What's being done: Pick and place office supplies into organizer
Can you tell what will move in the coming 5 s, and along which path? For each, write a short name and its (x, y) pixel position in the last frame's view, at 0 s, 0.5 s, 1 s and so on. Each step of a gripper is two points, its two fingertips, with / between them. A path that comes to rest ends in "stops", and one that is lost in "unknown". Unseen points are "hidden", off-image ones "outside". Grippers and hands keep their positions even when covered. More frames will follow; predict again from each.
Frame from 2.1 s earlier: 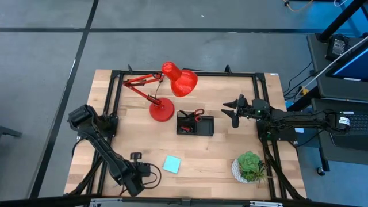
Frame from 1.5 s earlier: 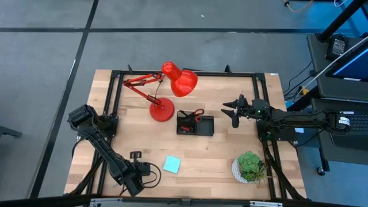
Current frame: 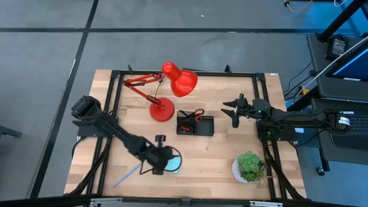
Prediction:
robot's left gripper: (169, 155)/(169, 155) (190, 136)/(190, 136) (188, 131)/(188, 131) (186, 128)/(186, 128) (184, 129)/(184, 129) (184, 128)/(184, 129) (184, 127)/(185, 129) (177, 134)/(178, 137) (166, 147)/(167, 151) (158, 154)/(160, 158) (149, 155)/(151, 159)

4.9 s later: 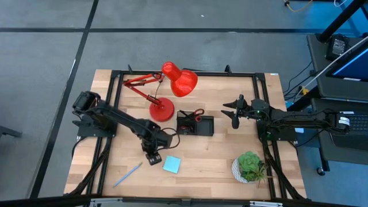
robot's left gripper: (150, 154)/(152, 158) (145, 159)/(147, 163) (141, 162)/(143, 166) (139, 162)/(141, 166) (139, 162)/(141, 165) (140, 162)/(141, 164) (140, 162)/(140, 163) (145, 162)/(145, 162) (162, 154)/(162, 154) (174, 139)/(174, 139) (179, 115)/(179, 115)

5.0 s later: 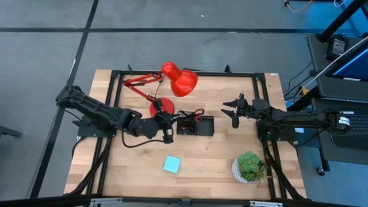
robot's left gripper: (179, 115)/(179, 115) (186, 111)/(186, 112) (185, 110)/(186, 111) (182, 111)/(182, 111) (179, 109)/(179, 110) (178, 109)/(179, 111) (180, 107)/(182, 112) (185, 124)/(185, 129) (181, 140)/(179, 145) (172, 154)/(170, 159) (167, 154)/(165, 158)
robot's right gripper: (221, 110)/(223, 104) (221, 110)/(223, 104) (221, 110)/(223, 104) (221, 110)/(223, 104) (221, 110)/(223, 104) (221, 110)/(223, 104) (221, 110)/(223, 104) (221, 110)/(223, 104) (221, 110)/(223, 104) (221, 108)/(223, 102) (223, 119)/(221, 112)

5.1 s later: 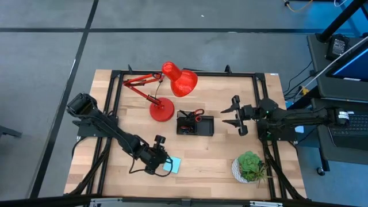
light blue sticky note pad: (172, 164) (172, 164) (172, 164) (173, 164) (177, 162) (180, 161) (180, 160) (181, 159) stops
robot's left gripper: (167, 154)/(165, 159) (168, 160)/(166, 164) (168, 160)/(166, 164) (168, 159)/(167, 163) (172, 157)/(171, 161) (174, 157)/(173, 161) (174, 156)/(174, 159) stops
robot's right gripper: (223, 121)/(221, 113) (217, 124)/(216, 116) (203, 136)/(201, 128) (197, 152)/(193, 146) (191, 159)/(187, 154) (191, 165)/(186, 160) (189, 165)/(185, 161) (186, 161)/(182, 157) (181, 163)/(178, 158) (179, 159)/(176, 153) (184, 157)/(180, 151)

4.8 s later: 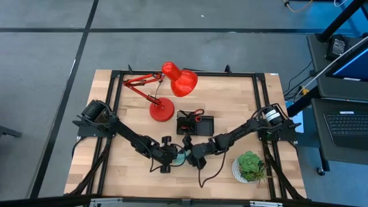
light blue sticky note pad: (182, 157) (182, 158) (181, 158) (183, 155) (191, 147) (197, 139) (200, 133) (203, 127) stops
robot's left gripper: (176, 155)/(176, 158) (176, 155)/(176, 158) (175, 155)/(175, 158) (174, 155)/(174, 158) (172, 153)/(172, 156) (173, 152)/(172, 155) (174, 149)/(173, 153) (155, 138)/(153, 141) (153, 135)/(152, 138) (149, 130)/(147, 133) (150, 126)/(149, 130)
robot's right gripper: (183, 157)/(179, 151) (184, 158)/(181, 154) (183, 158)/(182, 156) (183, 157)/(183, 157) (191, 149)/(191, 149) (200, 132)/(200, 132) (203, 127)/(203, 127) stops

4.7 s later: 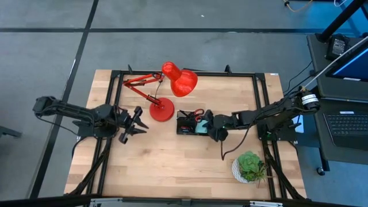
robot's left gripper: (149, 128)/(147, 131) (150, 126)/(149, 130) (150, 127)/(149, 130) (150, 127)/(149, 130) (150, 127)/(149, 130) (150, 127)/(149, 130) (150, 127)/(149, 130) (150, 127)/(149, 130) (149, 126)/(148, 129) (148, 121)/(147, 125) (142, 112)/(141, 115)
robot's right gripper: (203, 127)/(203, 127) (203, 125)/(203, 125) (202, 125)/(202, 124) (203, 125)/(202, 123) (205, 124)/(203, 122) (206, 124)/(204, 121) (209, 125)/(207, 123) (211, 125)/(210, 123) (214, 112)/(213, 109) (224, 105)/(225, 102) (230, 103)/(231, 100)

